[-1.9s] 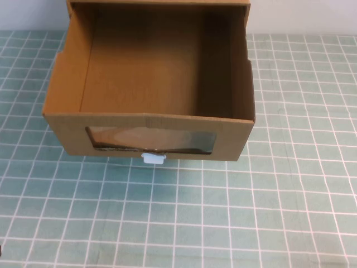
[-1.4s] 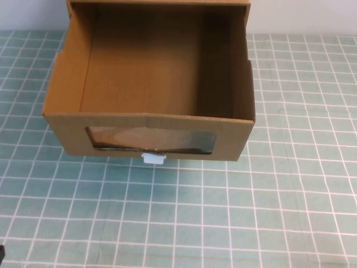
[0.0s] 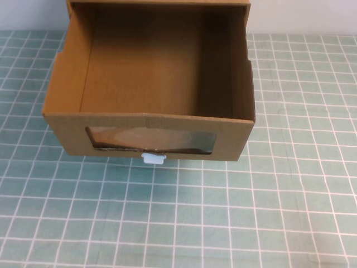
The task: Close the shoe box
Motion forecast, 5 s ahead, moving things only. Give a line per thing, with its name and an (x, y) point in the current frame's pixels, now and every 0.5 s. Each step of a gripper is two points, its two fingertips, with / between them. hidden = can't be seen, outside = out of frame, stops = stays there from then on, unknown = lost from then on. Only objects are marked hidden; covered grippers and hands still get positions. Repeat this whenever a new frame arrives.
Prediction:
brown cardboard shoe box drawer: (150, 84) (150, 84) (150, 84) (150, 84) (150, 84) (150, 84) (150, 84) (150, 84) (153, 80) (157, 63) (156, 62)
right gripper: outside outside outside outside outside (322, 46)/(324, 32) (233, 149)/(236, 142) (170, 165)/(171, 160) (155, 152)/(156, 147) (149, 116)/(151, 111) (142, 126)/(143, 122)

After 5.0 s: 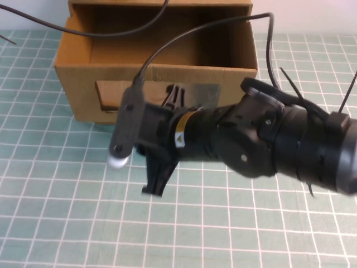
brown cardboard shoe box drawer: (156, 62) (156, 62) (156, 62) (157, 59) (158, 46) (160, 44) (161, 44) (161, 44) (161, 43) (160, 40) (160, 37)
right gripper: (142, 126)/(143, 122) (134, 127)/(136, 123) (137, 117)/(140, 112) (139, 117)/(141, 113) (153, 82)/(156, 78) (153, 73)/(155, 69) (153, 64)/(156, 60) (154, 54)/(156, 50) (160, 45)/(163, 41) (190, 35)/(193, 31) (220, 26)/(224, 21)

